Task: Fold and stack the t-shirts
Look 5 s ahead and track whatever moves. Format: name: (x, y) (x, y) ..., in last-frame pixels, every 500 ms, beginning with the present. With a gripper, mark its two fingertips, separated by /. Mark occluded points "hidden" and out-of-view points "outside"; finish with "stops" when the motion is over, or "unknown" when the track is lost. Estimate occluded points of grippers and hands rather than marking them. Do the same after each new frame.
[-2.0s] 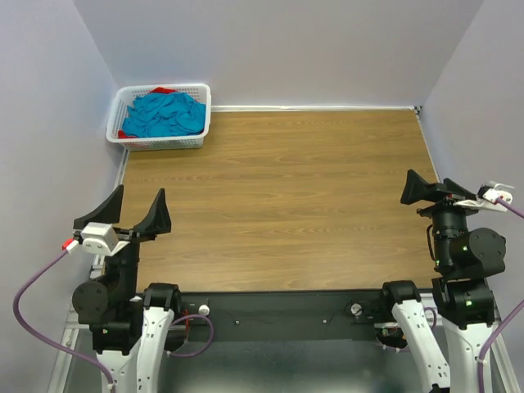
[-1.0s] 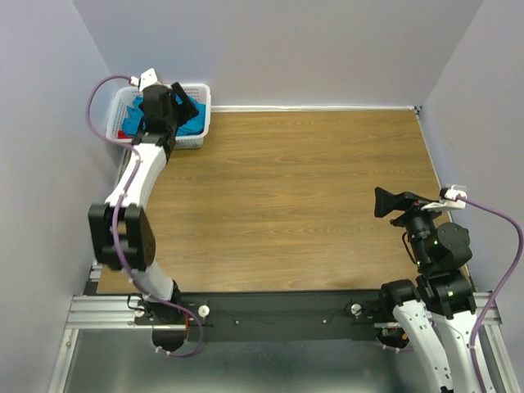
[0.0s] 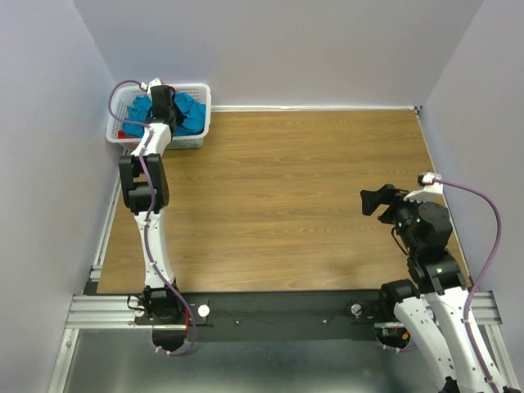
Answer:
blue t-shirt: (165, 115) (186, 108) (302, 118) (339, 173) (347, 213) (347, 213) (346, 213) (345, 212) (340, 208) (334, 203) (333, 201)
robot's left gripper: (176, 117)/(176, 117) (184, 37)/(184, 37) (258, 20)/(261, 21) (228, 155)/(250, 159) (199, 173)/(222, 175) (195, 171)/(219, 173) stops
robot's right gripper: (364, 190)/(389, 195) (363, 189)/(388, 194) (374, 178)/(400, 180) (352, 181)/(377, 183) (325, 204)/(342, 209) (309, 209)/(318, 212) (307, 211)/(310, 212) (293, 198)/(293, 198) (264, 162)/(264, 162) (257, 121)/(266, 125) (294, 165)/(307, 167)

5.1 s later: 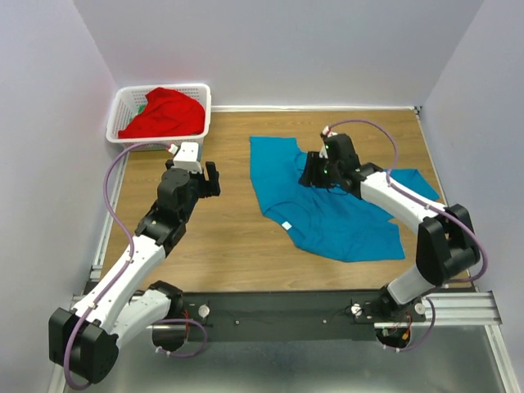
blue t-shirt: (333, 201) (331, 202) (313, 203) (295, 202) stops
robot's left gripper: (193, 170)/(217, 172) (193, 170)/(216, 172) (191, 170)/(214, 172) (198, 173)/(221, 175) (209, 182)/(230, 185) stops
robot's right gripper: (300, 182)/(311, 183) (304, 230)/(315, 231) (240, 218)/(249, 219) (268, 203)/(279, 203) (367, 184)/(374, 190) (379, 198)/(386, 205) (376, 199)/(380, 204) (375, 198)/(379, 202) (376, 203)/(380, 207) (383, 196)/(387, 200) (380, 197)/(384, 201)

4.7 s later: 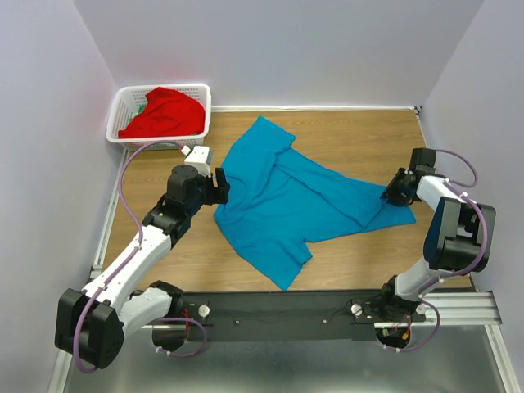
blue t-shirt: (295, 202) (295, 202) (295, 202) (296, 202) (299, 198) (300, 196) (300, 196) (300, 193) (304, 189) stops
robot's left gripper: (207, 182)/(228, 185) (207, 183)/(229, 186) (208, 184)/(229, 186) (208, 184)/(229, 186) (210, 183)/(231, 186) (242, 138)/(252, 139) (246, 147)/(252, 148) (235, 147)/(241, 146) (236, 146)/(242, 145) (236, 145)/(242, 144) (232, 146)/(246, 143)
robot's right gripper: (382, 197)/(387, 201) (377, 197)/(382, 201) (378, 201)/(379, 201) (381, 191)/(381, 191) (388, 143)/(388, 143) (381, 145)/(381, 145) (380, 149)/(380, 149) (381, 139)/(381, 139) (380, 126)/(380, 126) (382, 116)/(382, 116) (378, 119)/(384, 120)

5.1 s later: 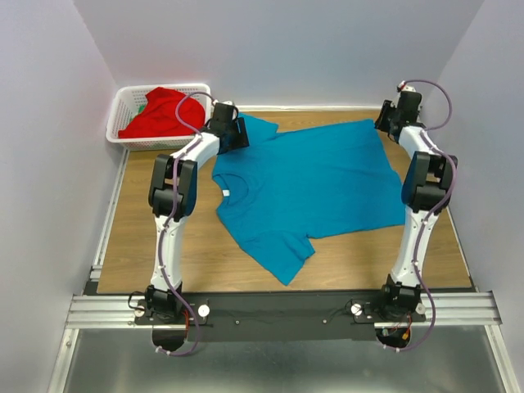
blue t-shirt: (305, 187) (305, 187) (305, 187) (302, 188) (296, 192) (295, 192) (295, 192) (295, 192) (297, 194) stops
robot's left gripper: (231, 147)/(247, 144) (230, 129)/(249, 127) (181, 170)/(203, 166) (165, 176)/(188, 171) (163, 175)/(186, 169) (172, 172)/(195, 169) (174, 173)/(197, 169) (174, 173)/(196, 169) (177, 173)/(200, 170) (200, 169)/(220, 167) (221, 162)/(238, 162)
robot's right gripper: (374, 124)/(382, 126) (315, 170)/(323, 170) (264, 244)/(271, 240) (247, 255)/(253, 250) (228, 253)/(236, 248) (299, 196)/(311, 195) (376, 208)/(386, 215) (391, 223)/(398, 232) (396, 223)/(402, 233) (374, 184)/(383, 190) (363, 175)/(373, 180)

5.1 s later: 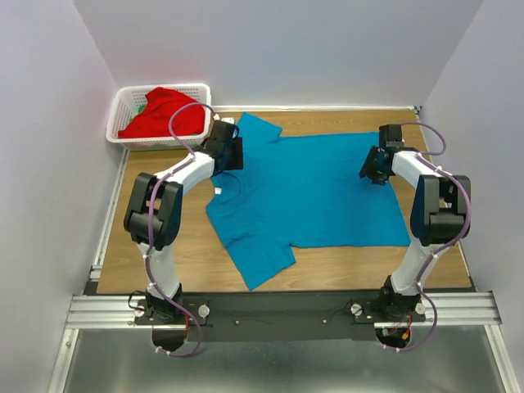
blue t-shirt: (299, 195) (299, 195) (299, 195) (301, 189) (300, 175) stops
robot's left gripper: (222, 164)/(239, 164) (228, 175)/(243, 175) (232, 178)/(245, 178) (236, 169)/(248, 170) (235, 154)/(247, 154) (227, 145)/(246, 145) (212, 209)/(227, 206) (220, 211)/(231, 208) (222, 214)/(229, 212) (222, 218)/(231, 216) (226, 215)/(228, 215)
robot's right gripper: (362, 177)/(372, 182) (364, 179)/(374, 184) (367, 184)/(377, 189) (367, 178)/(377, 182) (366, 167)/(375, 171) (368, 161)/(379, 166) (372, 190)/(384, 195) (370, 197)/(381, 202) stops

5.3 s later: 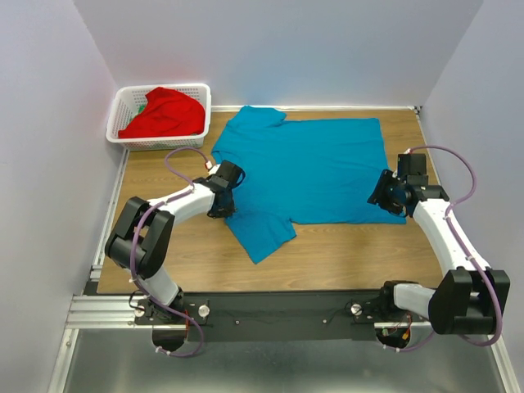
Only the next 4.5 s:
blue t-shirt: (300, 174) (297, 177) (295, 178) (294, 178) (294, 179) (295, 173) (292, 166) (291, 164) stops
robot's left gripper: (226, 215)/(226, 215) (219, 214)/(219, 214) (218, 213)/(218, 213) (217, 213)/(217, 213) (215, 214)/(215, 214) (215, 200)/(215, 200) (211, 179)/(211, 179) (210, 179)/(210, 179) (211, 176)/(211, 176) (210, 173)/(212, 173)
robot's right gripper: (370, 201)/(381, 206) (392, 215)/(403, 223) (390, 224)/(398, 233) (393, 225)/(397, 230) (400, 232)/(400, 232) (406, 206)/(406, 206) (399, 183)/(399, 183) (390, 175)/(390, 175) stops

